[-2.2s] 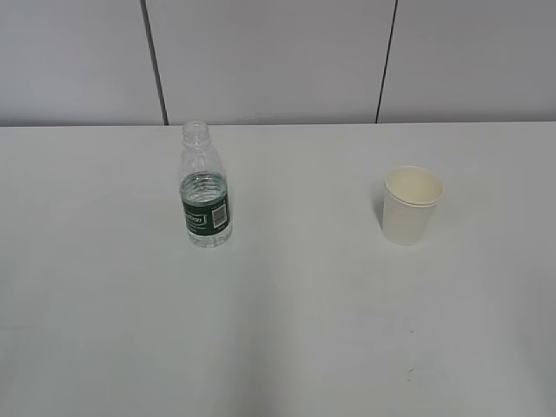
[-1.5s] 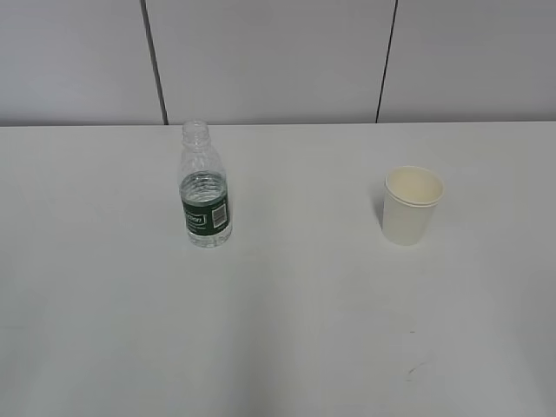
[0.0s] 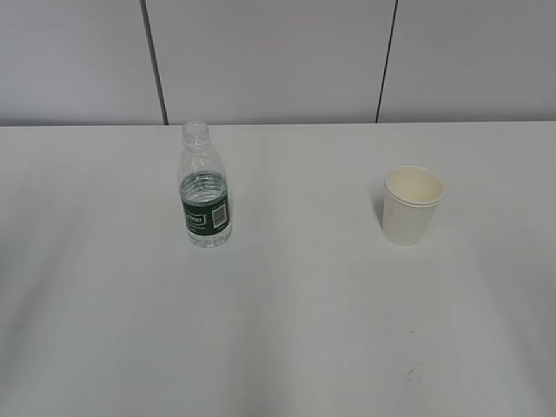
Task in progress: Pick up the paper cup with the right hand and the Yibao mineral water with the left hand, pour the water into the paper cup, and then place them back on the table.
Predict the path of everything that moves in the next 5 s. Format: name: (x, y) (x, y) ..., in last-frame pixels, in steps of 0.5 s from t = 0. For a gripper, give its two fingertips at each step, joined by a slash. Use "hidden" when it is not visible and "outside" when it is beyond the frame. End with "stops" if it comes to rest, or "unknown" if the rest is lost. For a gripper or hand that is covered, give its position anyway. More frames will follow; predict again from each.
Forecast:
robot's left gripper: outside outside outside (25, 169)/(54, 174) (73, 186)/(97, 196) (74, 183)/(99, 193) (74, 183)/(99, 193) (75, 169)/(99, 179) (75, 166)/(99, 176) stops
robot's right gripper: outside outside (553, 160)/outside (499, 161)/(546, 154) (452, 177)/(494, 166) (440, 220)/(478, 213) (435, 238)/(471, 232) (418, 227)/(465, 220) (400, 227)/(444, 220) (386, 221)/(428, 213) (382, 215)/(423, 206)

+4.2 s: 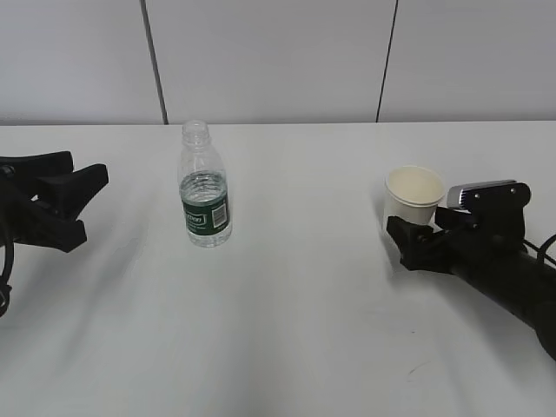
white paper cup: (412, 205) (410, 204) (409, 204) (402, 206) (391, 211) (380, 216) (374, 219) (372, 220) (370, 221) (369, 221) (354, 227)
robot's left gripper: (75, 164)/(99, 174) (75, 164)/(99, 174) (76, 164)/(100, 175) (81, 167)/(105, 179) (96, 184)/(123, 198) (132, 196)/(165, 217) (165, 189)/(196, 207) (187, 192)/(217, 207) (198, 185)/(228, 199) (202, 187)/(223, 197) (209, 191)/(229, 203)
robot's right gripper: (393, 226)/(435, 218) (384, 219)/(425, 210) (383, 215)/(422, 207) (385, 214)/(419, 207) (378, 218)/(410, 209) (360, 230)/(390, 216) (353, 236)/(382, 219) (352, 236)/(380, 219) (351, 236)/(380, 219) (351, 237)/(379, 220) (335, 243)/(360, 223)

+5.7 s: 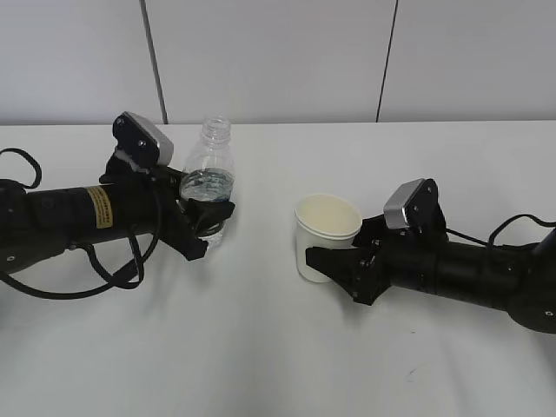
clear water bottle with green label: (207, 185) (196, 180) (183, 171) (172, 172) (173, 185) (175, 180) (172, 180) (168, 176) (166, 174) (165, 171) (163, 169)
white paper cup: (327, 238) (308, 237) (285, 235) (265, 232) (255, 233) (256, 236) (257, 238) stops
robot's left gripper: (212, 189)/(229, 206) (201, 184)/(216, 205) (182, 173)/(197, 196) (167, 168)/(181, 193) (168, 179)/(178, 206) (173, 167)/(179, 195) (173, 164)/(176, 194) (168, 162)/(168, 191) (167, 159)/(165, 188) (165, 155)/(162, 184) (160, 152)/(157, 180)
robot's right gripper: (312, 256)/(332, 233) (298, 251)/(313, 228) (270, 259)/(283, 234) (256, 250)/(269, 226) (250, 250)/(262, 227) (251, 252)/(263, 229) (252, 257)/(264, 234) stops

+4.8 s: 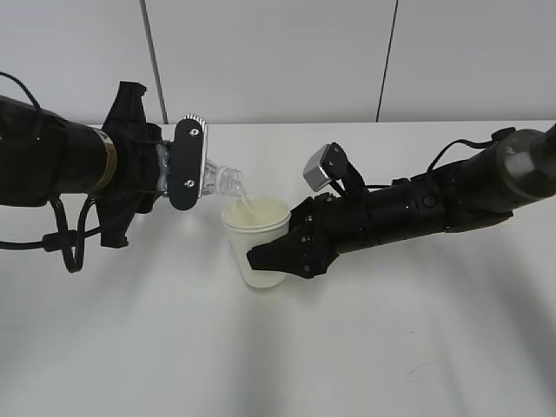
robot's left gripper: (162, 153)/(159, 182) (160, 151)/(156, 179) (160, 149)/(156, 178) (158, 148)/(154, 176) (158, 145)/(153, 174) (158, 145)/(152, 173) (158, 145)/(152, 173) (159, 142)/(153, 170) (162, 143)/(156, 171) (169, 149)/(167, 178) (165, 159)/(173, 186)

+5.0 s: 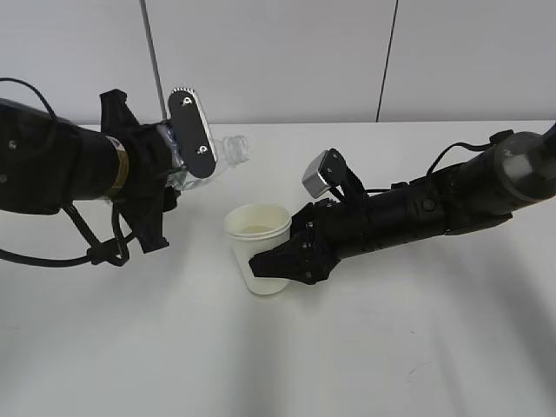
clear water bottle with green label: (169, 170) (162, 175) (157, 172) (157, 163) (160, 154) (152, 147) (150, 142) (150, 141) (150, 138) (150, 145) (148, 150)
white paper cup: (259, 248) (259, 245) (261, 240) (263, 235) (265, 230) (266, 226) (272, 203) (322, 165) (369, 142) (400, 148) (400, 156)
robot's left gripper: (165, 159)/(173, 186) (157, 178)/(173, 199) (147, 186)/(170, 198) (154, 171)/(176, 177) (166, 167)/(185, 171) (158, 156)/(176, 161) (159, 152)/(176, 157) (158, 150)/(175, 155) (158, 147)/(176, 151) (156, 150)/(174, 154) (153, 151)/(171, 156)
robot's right gripper: (257, 266)/(268, 242) (256, 261)/(267, 238) (257, 255)/(270, 234) (256, 248)/(270, 228) (258, 244)/(273, 225) (258, 238)/(275, 220) (262, 215)/(281, 199) (306, 174)/(328, 164) (349, 150)/(377, 144) (385, 154)/(417, 152) (378, 160)/(410, 156)

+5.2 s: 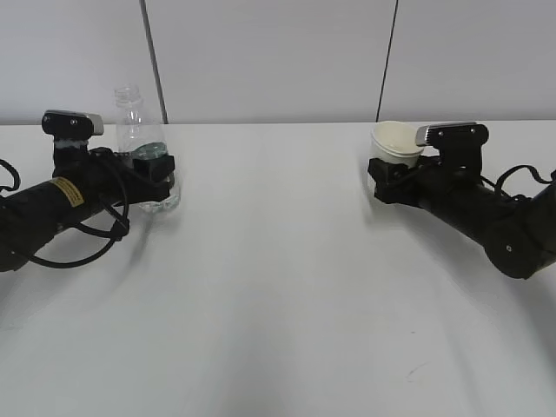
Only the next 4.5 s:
white paper cup: (396, 160) (393, 162) (388, 170) (387, 173) (387, 173) (385, 174) (386, 176) stops
robot's left gripper: (154, 158)/(172, 161) (155, 160)/(172, 164) (157, 162)/(175, 166) (157, 163)/(175, 168) (157, 165)/(175, 170) (155, 166)/(180, 173) stops
robot's right gripper: (375, 166)/(406, 161) (372, 168)/(403, 163) (369, 175)/(400, 169) (367, 181)/(397, 175) (367, 181)/(397, 175) (366, 182)/(397, 176) (365, 185)/(398, 178) (368, 188)/(402, 181) (366, 188)/(401, 180) (371, 187)/(409, 180)

